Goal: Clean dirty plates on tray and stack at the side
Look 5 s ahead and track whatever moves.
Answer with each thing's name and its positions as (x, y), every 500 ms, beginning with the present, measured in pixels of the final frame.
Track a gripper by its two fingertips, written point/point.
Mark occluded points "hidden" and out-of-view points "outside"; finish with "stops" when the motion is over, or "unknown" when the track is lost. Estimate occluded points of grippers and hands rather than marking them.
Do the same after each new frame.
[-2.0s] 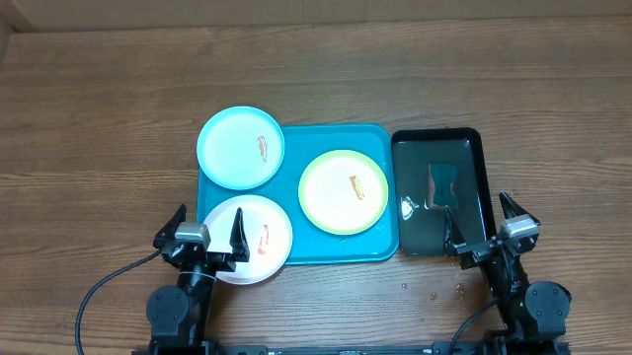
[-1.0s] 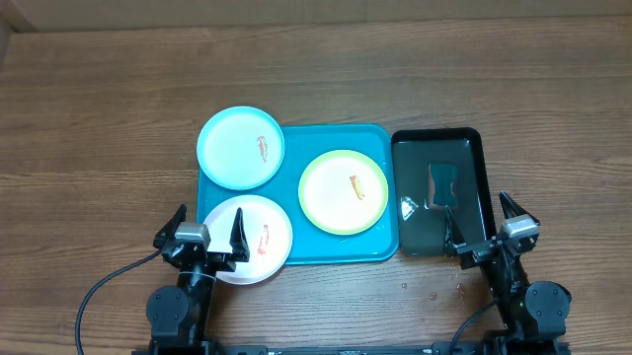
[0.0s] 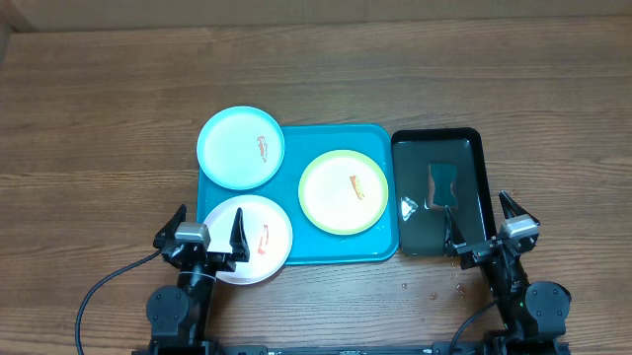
robot's left gripper: (186, 206)/(238, 210) (186, 206)/(238, 210) (186, 206)/(237, 210) (186, 206)/(237, 210) (186, 206)/(238, 210) (185, 206)/(237, 210) (186, 206)/(238, 210) (186, 206)/(238, 210) (185, 206)/(237, 209) (189, 206)/(243, 215) (215, 171)/(263, 174)
robot's right gripper: (446, 208)/(499, 194) (446, 208)/(499, 194) (446, 208)/(499, 194) (446, 208)/(499, 194) (446, 208)/(499, 194) (446, 208)/(499, 194) (446, 208)/(499, 194) (446, 208)/(499, 194) (448, 207)/(501, 194) (462, 202)/(515, 194) (470, 150)/(528, 152)

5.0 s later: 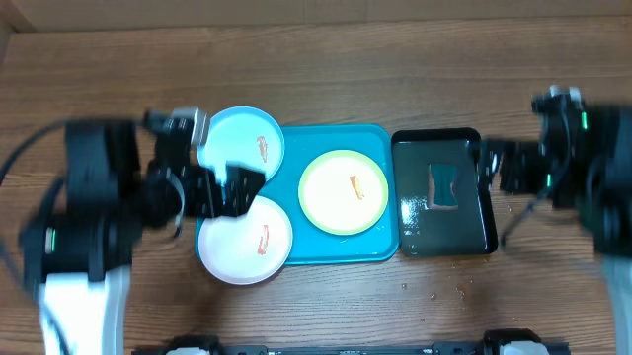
robot's left gripper: (215, 171)/(263, 174) (258, 176)/(282, 163) (273, 195)/(287, 192) (253, 177)/(300, 169) (250, 172)/(284, 169) (262, 165)/(297, 164) (265, 162)/(301, 162) (274, 163)/(298, 162) (283, 173)/(301, 172) (287, 196)/(302, 194) (293, 193)/(302, 192)
robot's right gripper: (470, 150)/(528, 152) (457, 139)/(490, 144) (440, 140)/(482, 148) (438, 148)/(478, 152) (437, 170)/(464, 174) (428, 187)/(455, 190) (433, 187)/(449, 188) (444, 182)/(444, 182) stops

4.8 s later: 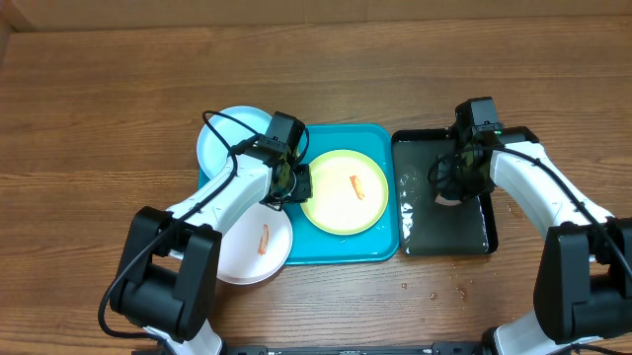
green sponge: (448, 185) (448, 185) (452, 180) (454, 169) (440, 158) (385, 163) (368, 172) (367, 175) (367, 175) (359, 176) (353, 173)
robot's right gripper: (448, 184)/(448, 184) (448, 184)/(448, 184) (451, 180)/(451, 180) (451, 193)/(451, 194) (437, 155)/(437, 155) (369, 163)/(369, 163) (365, 169)/(365, 169) (367, 177)/(367, 177) (364, 175)/(364, 175) (355, 180)/(355, 180) (328, 212)/(329, 212)

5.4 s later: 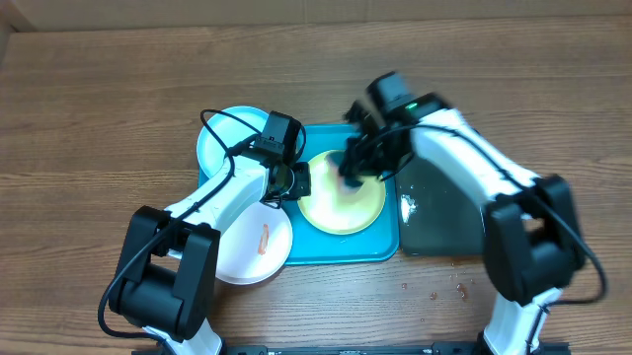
green sponge: (349, 171) (386, 175) (421, 184) (435, 188) stops
robot's right gripper: (348, 170)/(348, 170) (407, 172)/(407, 172) (431, 184)/(438, 183) (417, 180)/(450, 179) (417, 181)/(444, 181) (418, 194)/(446, 194) (413, 192)/(451, 192) (410, 176)/(447, 177) (414, 176)/(447, 176) (456, 131)/(496, 139) (530, 139)/(577, 163)

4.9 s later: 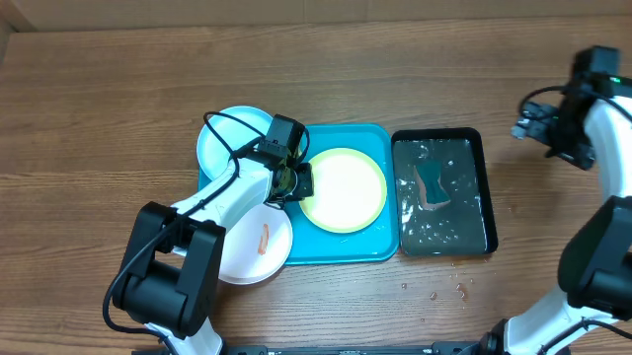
yellow plate: (343, 190) (342, 169) (389, 155) (436, 142) (455, 117) (469, 98) (462, 124) (454, 167) (285, 102) (118, 135) (130, 152)
robot's left gripper: (301, 190)/(301, 190) (299, 163)/(299, 163) (318, 120)/(318, 120) (390, 127)/(390, 127) (438, 103)/(438, 104) (435, 97)/(435, 97) (425, 116)/(425, 116) (406, 146)/(406, 146) (235, 117)/(235, 117) (89, 171)/(89, 171) (105, 179)/(105, 179)
robot's right gripper: (521, 138)/(568, 159) (534, 137)/(580, 161) stops

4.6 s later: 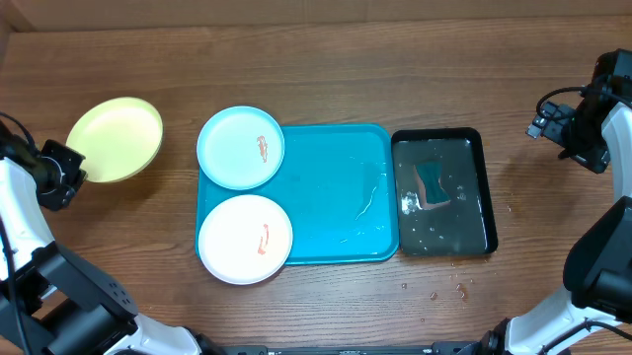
yellow plate: (115, 140) (132, 154) (145, 162) (150, 160) (155, 160) stops
light blue plate: (241, 148) (241, 148) (241, 148) (241, 148) (241, 148) (241, 148) (241, 148) (242, 147) (248, 139) (293, 156) (323, 169)
robot's left gripper: (84, 175)/(85, 175) (106, 181)/(106, 181) (116, 192)/(116, 191) (118, 189)/(122, 184) (126, 166)/(140, 152) (187, 141)/(208, 134) (189, 149)/(207, 144) (200, 153)/(203, 152) (205, 144)/(206, 144) (256, 157)/(256, 157) (295, 171)/(295, 171)

